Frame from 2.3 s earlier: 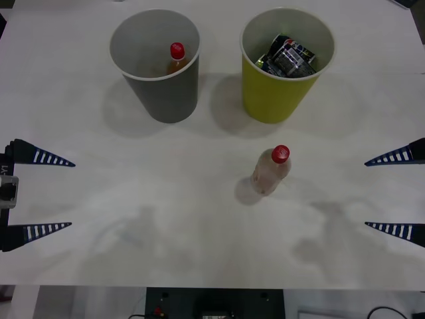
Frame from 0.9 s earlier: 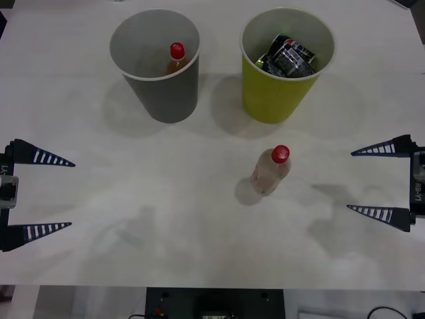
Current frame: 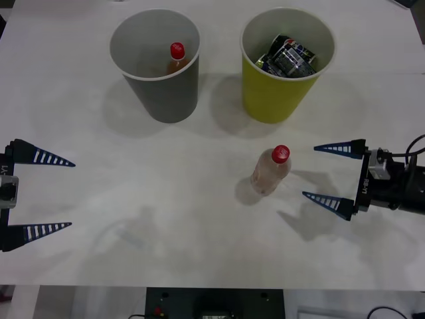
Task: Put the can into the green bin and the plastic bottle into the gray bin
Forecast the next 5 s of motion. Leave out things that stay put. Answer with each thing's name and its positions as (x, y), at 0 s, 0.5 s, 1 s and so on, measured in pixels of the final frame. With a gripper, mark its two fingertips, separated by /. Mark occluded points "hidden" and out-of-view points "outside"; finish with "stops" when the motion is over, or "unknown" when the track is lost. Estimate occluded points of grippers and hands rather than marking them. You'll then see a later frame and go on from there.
clear plastic bottle with red cap: (270, 171) (270, 171) (270, 171) (270, 171) (271, 172) (277, 169) (282, 164) (281, 156) (269, 134) (255, 98) (233, 59)
robot's right gripper: (305, 191)/(315, 150) (282, 190)/(294, 151) (263, 191)/(275, 153) (255, 191)/(267, 156) (259, 178)/(262, 168) (263, 175)/(265, 166) (271, 174)/(274, 165) (272, 167)/(275, 158) (256, 147)/(261, 138) (244, 115)/(249, 106) (226, 76)/(231, 68)

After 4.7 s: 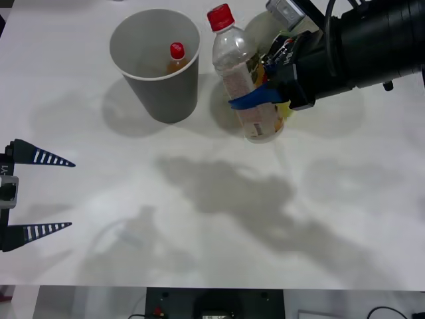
clear plastic bottle with red cap: (247, 79) (219, 41) (175, 6) (150, 5) (150, 27) (158, 62) stops
robot's right gripper: (234, 95)/(239, 87) (212, 55)/(218, 48) (167, 15)/(176, 10) (137, 9)/(146, 3) (124, 12)/outside (132, 12)/outside (173, 8)/outside (221, 23)/outside (279, 60)/(287, 25) (331, 118)/(328, 69) (375, 180)/(367, 121)

